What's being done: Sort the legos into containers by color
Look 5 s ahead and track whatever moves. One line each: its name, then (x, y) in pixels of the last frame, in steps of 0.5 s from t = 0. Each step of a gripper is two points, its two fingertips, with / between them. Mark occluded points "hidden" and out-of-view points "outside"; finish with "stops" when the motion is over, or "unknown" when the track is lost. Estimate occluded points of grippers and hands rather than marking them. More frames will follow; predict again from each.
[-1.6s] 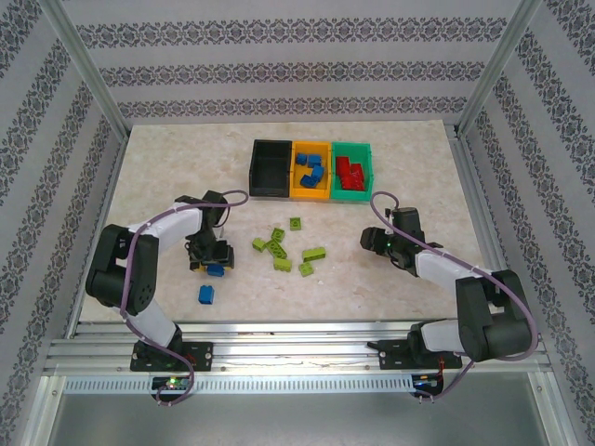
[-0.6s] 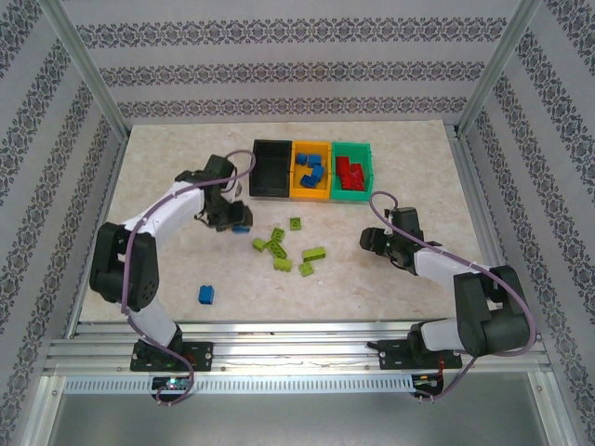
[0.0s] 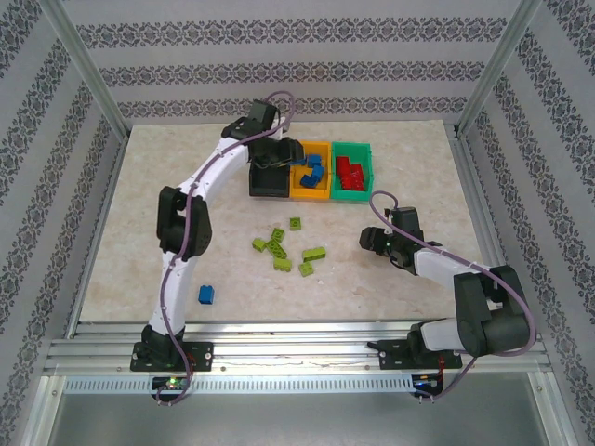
blue lego brick: (206, 295) (206, 295) (206, 295) (206, 295) (206, 295) (206, 295) (208, 294) (217, 284) (250, 230) (294, 165) (300, 170)
robot's left gripper: (290, 160)/(300, 157) (292, 156)/(309, 152) (267, 188)/(286, 187) (220, 248)/(242, 248) (198, 291)/(221, 290) (195, 298)/(219, 296) (199, 297)/(219, 295) (210, 293)/(220, 292) (248, 225)/(257, 223) (294, 158)/(302, 157) (290, 173)/(306, 170)

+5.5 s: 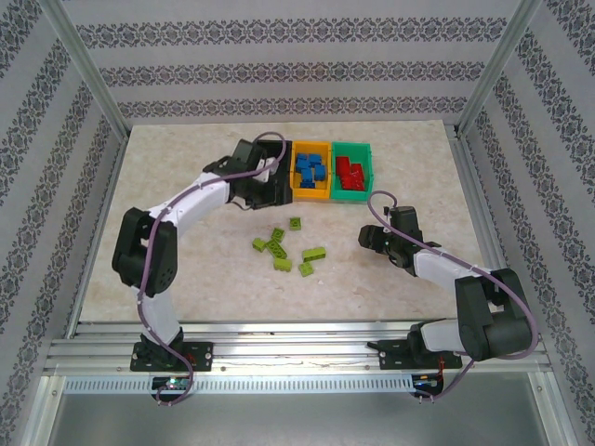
small blue lego brick: hidden hidden (379, 233) hidden hidden hidden hidden (322, 184) stops
robot's left gripper: (274, 203)/(289, 200) (253, 238)/(268, 236) (252, 234)/(267, 233) (254, 239)/(269, 237) (256, 238)/(271, 236) (257, 238)/(272, 236) (250, 250)/(265, 248) (251, 251)/(267, 248) (252, 249)/(268, 246) (260, 234)/(276, 232) (266, 221)/(283, 218)
robot's right gripper: (364, 234)/(380, 238) (372, 231)/(389, 238) (372, 218)/(388, 223) (372, 231)/(383, 235) (367, 232)/(375, 234) (339, 192)/(346, 194) (314, 162)/(324, 164) (318, 179)/(329, 181) (336, 202)/(348, 203) (357, 238)/(371, 240) (360, 234)/(374, 236)

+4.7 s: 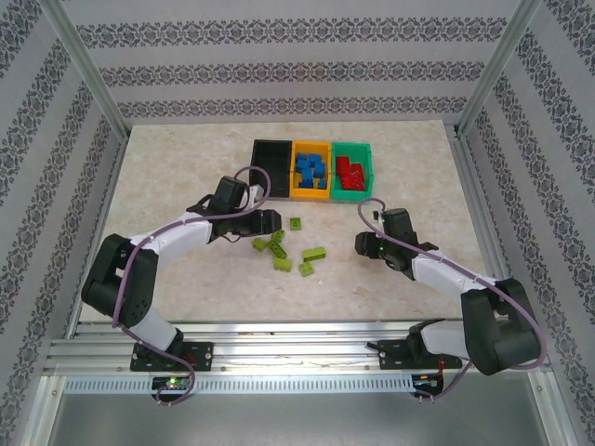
small green lego brick: (295, 224) (295, 224) (295, 224) hidden hidden hidden hidden hidden (272, 183) hidden hidden
robot's left gripper: (263, 227)/(279, 224) (269, 218)/(287, 215) (285, 218)/(303, 219) (287, 225)/(298, 228) (284, 216)/(293, 218) (263, 165)/(274, 166) (259, 173)/(273, 174) (252, 194)/(266, 195) (249, 242)/(263, 242) (266, 226)/(280, 230) (272, 233)/(286, 239)

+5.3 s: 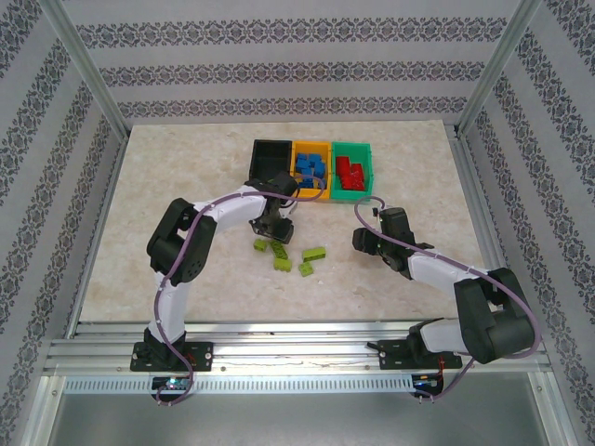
robot's left gripper: (273, 236)/(284, 240) (275, 234)/(282, 237) (279, 180)/(287, 181) (268, 165)/(282, 166) (266, 181)/(281, 182) (258, 226)/(273, 227) (250, 240)/(266, 242) (250, 241)/(266, 245) (252, 244)/(266, 250) (254, 243)/(263, 247) (265, 193)/(274, 195)

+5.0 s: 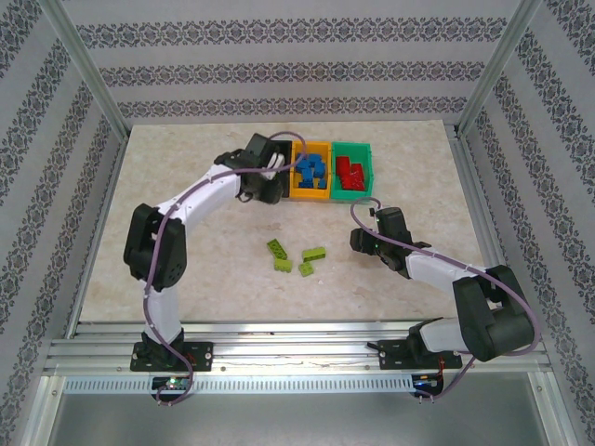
robot's left gripper: (265, 194)/(274, 196) (264, 157)/(274, 158) (261, 155)/(275, 157) (262, 170)/(276, 171) (247, 180)/(262, 180) (241, 189)/(256, 190) (240, 189)/(255, 189) (239, 188)/(254, 190) (239, 188)/(254, 190) (237, 188)/(253, 189) (233, 187)/(248, 188)
robot's right gripper: (355, 236)/(372, 237) (355, 236)/(372, 237) (355, 236)/(372, 237) (353, 236)/(370, 237) (329, 240)/(348, 240) (321, 247)/(339, 246) (303, 252)/(326, 248) (301, 260)/(322, 254) (306, 245)/(324, 240) (291, 204)/(308, 201) (272, 164)/(289, 163)

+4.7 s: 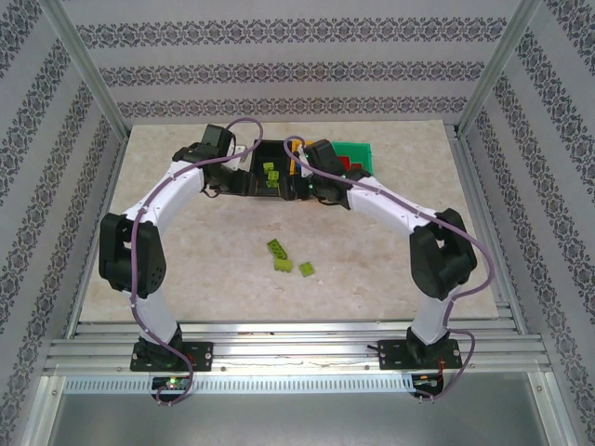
long green lego brick: (277, 249) (277, 249) (277, 249) (277, 249) (277, 249) (277, 249) (277, 249) hidden hidden hidden (277, 161)
robot's left gripper: (235, 187)/(251, 189) (229, 186)/(245, 187) (226, 185)/(242, 185) (225, 182)/(239, 180) (225, 182)/(240, 180) (225, 182)/(240, 180) (224, 182)/(239, 180) (224, 182)/(239, 180) (222, 181)/(237, 179) (214, 178)/(229, 174) (214, 175)/(228, 171)
robot's right gripper: (284, 189)/(301, 187) (268, 152)/(285, 152) (269, 148)/(290, 149) (273, 167)/(295, 167) (273, 222)/(294, 217) (267, 244)/(287, 235) (268, 253)/(286, 244) (273, 252)/(281, 247) (271, 236)/(278, 233) (268, 165)/(277, 163) (271, 147)/(282, 145)

